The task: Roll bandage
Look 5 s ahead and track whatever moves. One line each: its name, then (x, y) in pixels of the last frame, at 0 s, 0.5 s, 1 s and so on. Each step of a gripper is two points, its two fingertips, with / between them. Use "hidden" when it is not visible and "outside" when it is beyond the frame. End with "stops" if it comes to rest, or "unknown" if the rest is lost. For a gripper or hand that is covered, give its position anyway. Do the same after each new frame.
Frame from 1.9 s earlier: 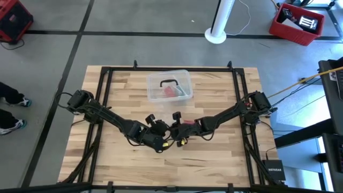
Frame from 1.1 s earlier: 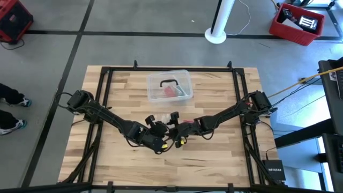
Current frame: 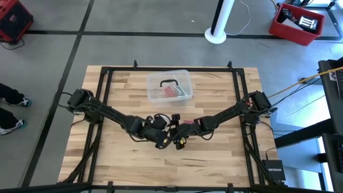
robot's left gripper: (165, 128)/(168, 132) (163, 126)/(167, 129) (165, 126)/(165, 126) (164, 128)/(164, 128) (164, 130)/(164, 130) (161, 124)/(161, 124) (162, 124)/(162, 124) (168, 125)/(168, 125) (164, 122)/(164, 122) (164, 124)/(164, 124) (164, 125)/(164, 125)
robot's right gripper: (166, 137)/(165, 127) (167, 137)/(166, 127) (166, 137)/(165, 127) (167, 138)/(165, 128) (169, 141)/(165, 132) (171, 143)/(167, 134) (171, 144)/(168, 135) (175, 144)/(171, 135) (174, 147)/(170, 138) (173, 150)/(169, 141) (170, 144)/(167, 134)

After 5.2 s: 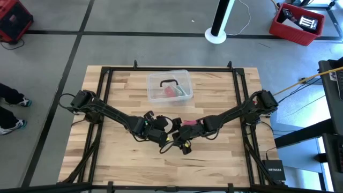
pink bandage: (187, 127) (187, 127) (187, 127) (187, 127) (183, 129) (180, 133) (177, 135) stops
clear plastic bag: (163, 127) (163, 127) (163, 127) (164, 127) (165, 127) (169, 127) (170, 127) (171, 127) (172, 126) (174, 125) (175, 123)
robot's left gripper: (164, 124)/(164, 124) (164, 124)/(164, 124) (164, 125)/(164, 125) (164, 126)/(164, 126) (168, 127)/(168, 127) (172, 132)/(172, 132) (175, 130)/(175, 130) (174, 131)/(174, 131) (174, 131)/(174, 131) (176, 128)/(176, 128) (175, 131)/(175, 131)
robot's right gripper: (171, 145)/(168, 135) (186, 131)/(184, 121) (186, 132)/(186, 123) (186, 129)/(186, 126) (183, 131)/(182, 128) (176, 139)/(175, 135) (173, 143)/(171, 140) (172, 144)/(170, 141) (172, 145)/(171, 143) (174, 149)/(173, 147) (171, 141)/(170, 139)

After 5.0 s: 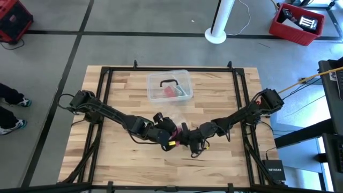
pink bandage: (175, 137) (175, 134) (175, 137) (178, 145) (178, 150) (178, 149) (176, 146) (175, 143) stops
clear plastic bag: (175, 123) (174, 121) (174, 123) (178, 131) (179, 136) (177, 135) (174, 131) stops
robot's left gripper: (175, 131)/(175, 131) (175, 133)/(175, 133) (178, 134)/(178, 134) (175, 141)/(175, 141) (179, 147)/(179, 147) (177, 152)/(177, 152) (176, 145)/(176, 145) (169, 138)/(170, 142) (157, 134)/(160, 137) (163, 133)/(164, 137) (167, 132)/(168, 135)
robot's right gripper: (171, 141)/(170, 139) (171, 134)/(171, 133) (173, 135)/(172, 133) (177, 155)/(176, 154) (177, 158)/(176, 156) (175, 155)/(174, 153) (173, 147)/(171, 145) (174, 146)/(173, 144) (170, 143)/(169, 141) stops

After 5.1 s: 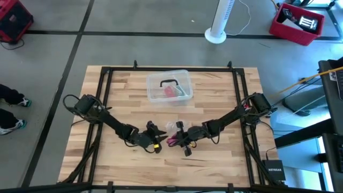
pink bandage: (173, 141) (173, 141) (173, 141) (173, 140) (173, 139) (175, 137) (177, 135) (178, 133) (178, 130) (177, 129) (179, 131)
robot's left gripper: (167, 133)/(168, 136) (169, 136)/(170, 139) (169, 136)/(171, 139) (171, 132)/(172, 135) (171, 136)/(171, 136) (172, 139)/(172, 139) (171, 141)/(171, 141) (177, 137)/(177, 137) stops
robot's right gripper: (170, 143)/(169, 140) (170, 143)/(169, 140) (170, 143)/(169, 140) (170, 142)/(169, 140) (170, 141)/(169, 138) (173, 137)/(172, 135) (173, 134)/(173, 132) (173, 135)/(173, 131) (179, 144)/(177, 134) (179, 143)/(176, 134) (192, 140)/(189, 130)

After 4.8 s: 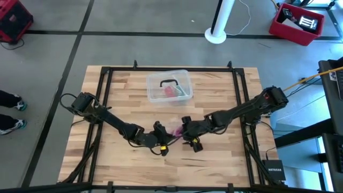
robot's left gripper: (175, 136)/(175, 136) (175, 138)/(175, 138) (174, 141)/(174, 141) (174, 141)/(174, 141) (175, 138)/(175, 138) (173, 136)/(173, 136) (169, 135)/(170, 135) (171, 124)/(173, 130) (188, 123)/(190, 129) (188, 124)/(189, 128) (189, 126)/(189, 126)
robot's right gripper: (182, 143)/(179, 134) (195, 133)/(193, 124) (188, 132)/(186, 125) (186, 128)/(186, 128) (192, 125)/(192, 125) (191, 124)/(191, 124) (191, 127)/(191, 127) stops

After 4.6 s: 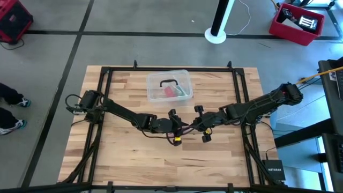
pink bandage: (178, 131) (181, 130) (184, 129) (188, 125) (190, 128) (191, 132) stops
clear plastic bag: (179, 129) (182, 128) (185, 127) (188, 125) (190, 129) (191, 135) stops
robot's left gripper: (188, 125)/(189, 128) (188, 126)/(189, 127) (185, 129)/(186, 130) (178, 135)/(178, 136) (178, 132)/(178, 136) (156, 105)/(158, 111) (141, 88)/(145, 91) (146, 91)/(150, 93) (146, 90)/(150, 92) (148, 91)/(152, 94) (140, 91)/(143, 94)
robot's right gripper: (190, 127)/(190, 127) (190, 127)/(190, 127) (194, 124)/(194, 124) (201, 121)/(201, 121) (202, 124)/(201, 121) (197, 113)/(197, 103) (194, 86)/(197, 80) (189, 88)/(191, 84) (188, 88)/(190, 85) (185, 91)/(186, 86) (184, 90)/(186, 86)

